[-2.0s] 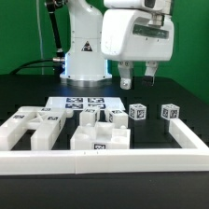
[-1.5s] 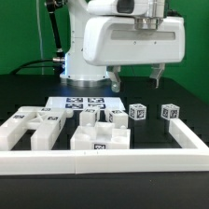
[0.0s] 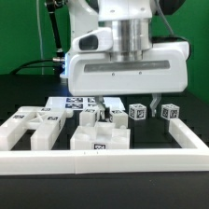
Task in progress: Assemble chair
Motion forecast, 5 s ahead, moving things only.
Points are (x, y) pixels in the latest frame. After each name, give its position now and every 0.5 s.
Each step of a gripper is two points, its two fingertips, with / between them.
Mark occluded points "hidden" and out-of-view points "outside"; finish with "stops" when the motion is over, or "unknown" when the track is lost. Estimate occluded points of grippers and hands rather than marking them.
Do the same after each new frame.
white chair seat: (101, 139) (101, 139) (101, 139) (100, 139) (100, 139) (108, 139) (126, 140) (140, 140) (145, 141) stops
gripper: (110, 115)/(146, 114) (111, 126)/(147, 123) (109, 139)/(145, 137) (115, 143)/(139, 142) (126, 142)/(128, 142) (126, 142)/(128, 142) (149, 141)/(151, 141) (163, 142)/(165, 141) (167, 140)/(169, 140) (149, 142)/(173, 139) (138, 114)/(174, 112)

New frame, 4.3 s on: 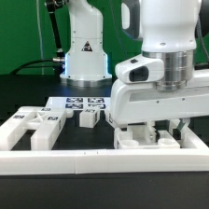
gripper: (160, 142)/(173, 140) (142, 128)/(176, 125) (137, 113)/(172, 111) (119, 113)/(150, 108) (114, 114)/(144, 109) (107, 111)/(136, 105) (100, 112)/(129, 106) (98, 114)/(127, 109) (99, 116)/(129, 113) (101, 118)/(130, 114) (104, 121)/(133, 118)

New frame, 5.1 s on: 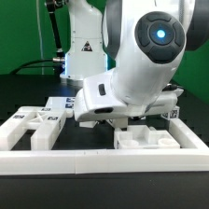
white chair leg: (116, 118) (116, 118) (117, 110) (119, 101) (123, 91) (129, 83) (137, 82) (149, 83) (158, 89) (167, 97) (167, 106)
gripper: (104, 123)/(133, 119) (112, 123)/(125, 121) (113, 116)/(126, 114) (114, 106)/(127, 104) (118, 94)/(132, 92) (119, 90)/(134, 88) (130, 76)/(146, 75) (143, 74)/(159, 74) (151, 77)/(167, 77) (162, 85)/(178, 85) (164, 93)/(180, 93)

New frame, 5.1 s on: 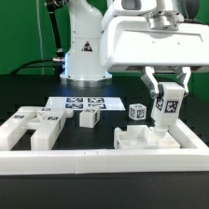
white chair leg: (167, 108) (172, 114) (173, 117) (172, 119) (173, 121) (174, 123) stops
gripper: (162, 96)/(178, 96) (172, 103)/(188, 103) (168, 106)/(183, 105) (169, 108)/(184, 107) (170, 110)/(185, 109) (170, 113)/(185, 112) (168, 113)/(185, 113) (159, 114)/(193, 112) (162, 96)/(196, 96) (156, 101)/(189, 101) (157, 106)/(189, 104)

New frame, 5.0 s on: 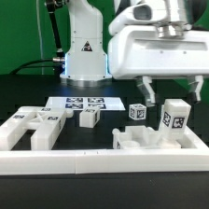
white chair seat: (146, 141) (146, 141) (146, 141) (146, 141) (146, 141) (148, 141) (155, 140) (161, 141) (162, 141) stops
white chair leg: (173, 124) (173, 124) (173, 124) (173, 124) (171, 124) (171, 125) (175, 125) (181, 125) (183, 126) (185, 127) (186, 127)
gripper: (157, 106)/(189, 104) (164, 107)/(196, 103) (161, 111)/(193, 105) (154, 114)/(187, 108) (163, 113)/(178, 111) (163, 112)/(180, 111) (166, 112)/(184, 113) (175, 112)/(192, 114) (180, 112)/(192, 116) (183, 113)/(193, 117) (173, 112)/(206, 117)

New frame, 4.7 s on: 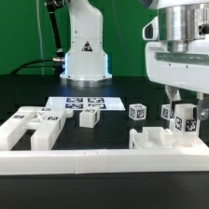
gripper: (180, 112)/(198, 118) (172, 113)/outside (170, 115)/outside (168, 117)/(205, 113) (178, 116)/(195, 114) (176, 115)/(195, 115) (178, 114)/(192, 117) (179, 114)/(192, 117) (172, 113)/outside (169, 115)/outside (170, 116)/(207, 113)

